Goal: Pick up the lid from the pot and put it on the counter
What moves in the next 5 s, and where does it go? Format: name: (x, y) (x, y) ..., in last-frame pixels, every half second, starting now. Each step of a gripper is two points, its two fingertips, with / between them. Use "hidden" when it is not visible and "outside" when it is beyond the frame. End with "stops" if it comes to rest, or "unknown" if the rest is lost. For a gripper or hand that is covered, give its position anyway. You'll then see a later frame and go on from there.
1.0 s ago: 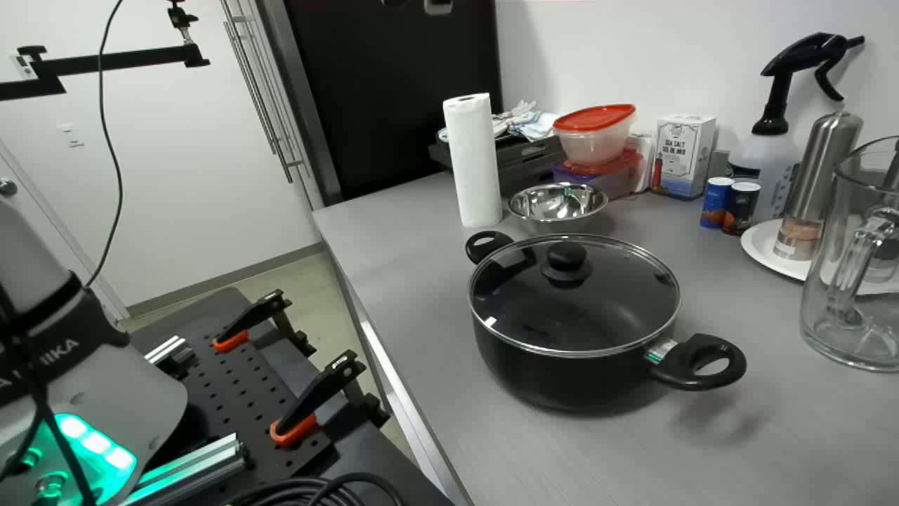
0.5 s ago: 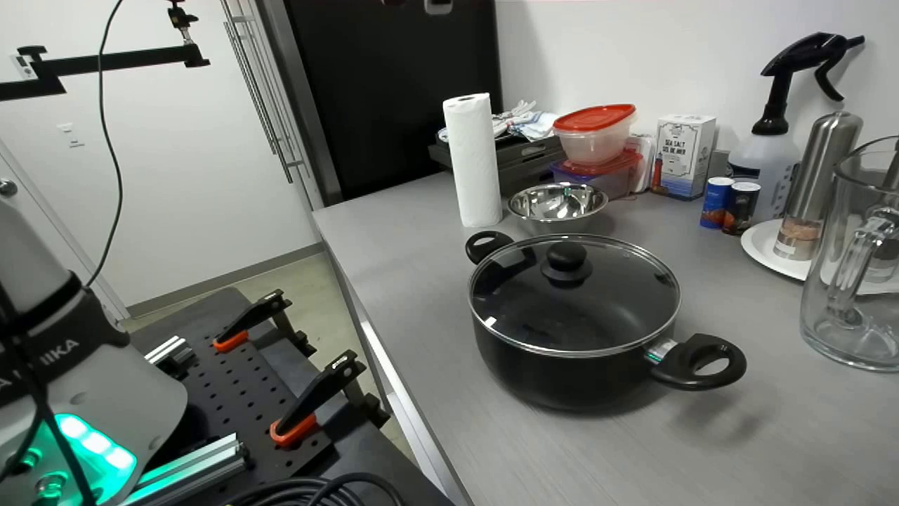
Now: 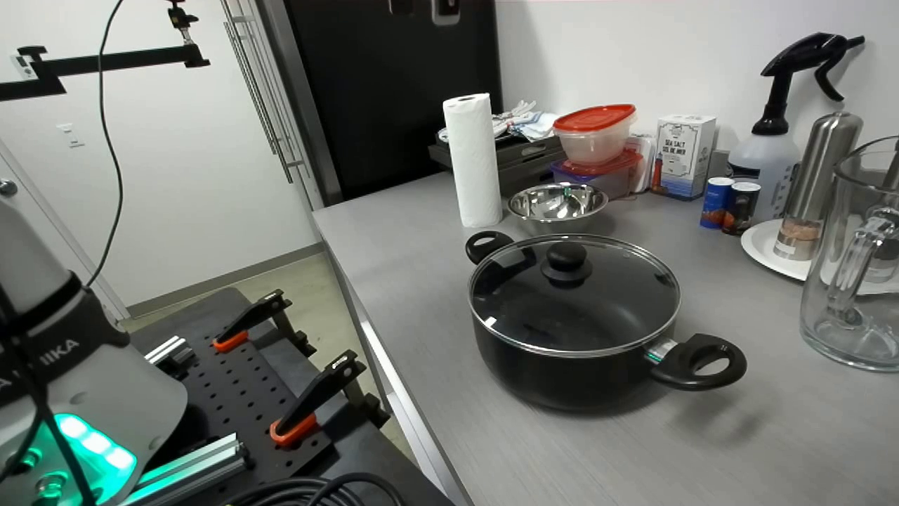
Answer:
glass lid with black knob: (573, 291) (573, 291) (573, 291) (573, 291) (573, 291) (573, 291) (573, 290) (573, 288) (573, 288) (573, 270) (546, 245)
gripper: (448, 27)/(407, 20) (505, 81)/(463, 68) (570, 168)/(530, 143) (588, 224)/(553, 193) (590, 251)/(558, 219) (589, 266)/(558, 233) (589, 274)/(559, 240) (580, 274)/(564, 254) (581, 271)/(566, 252) (581, 251)/(566, 233) (565, 216)/(550, 201)

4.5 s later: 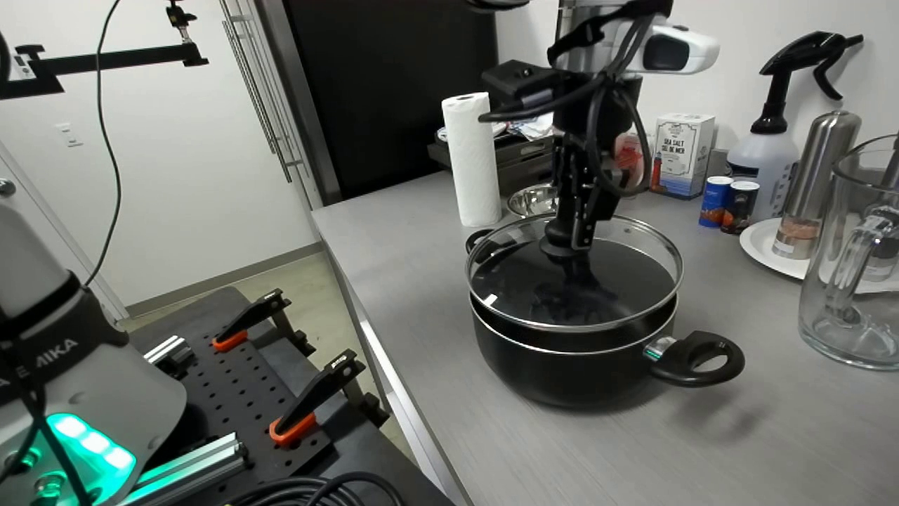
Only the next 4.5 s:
glass lid with black knob: (573, 268) (544, 244) (512, 220) (469, 211) (444, 209) (443, 210) (447, 224) (453, 238) (460, 250) (464, 255)
gripper: (581, 249)/(566, 231) (563, 214)/(548, 200) (520, 198)/(507, 190) (476, 190)/(462, 187) (451, 191)/(436, 191) (452, 192)/(436, 192) (458, 206)/(442, 205) (460, 224)/(443, 221) (470, 235)/(452, 230) (477, 240)/(460, 235)

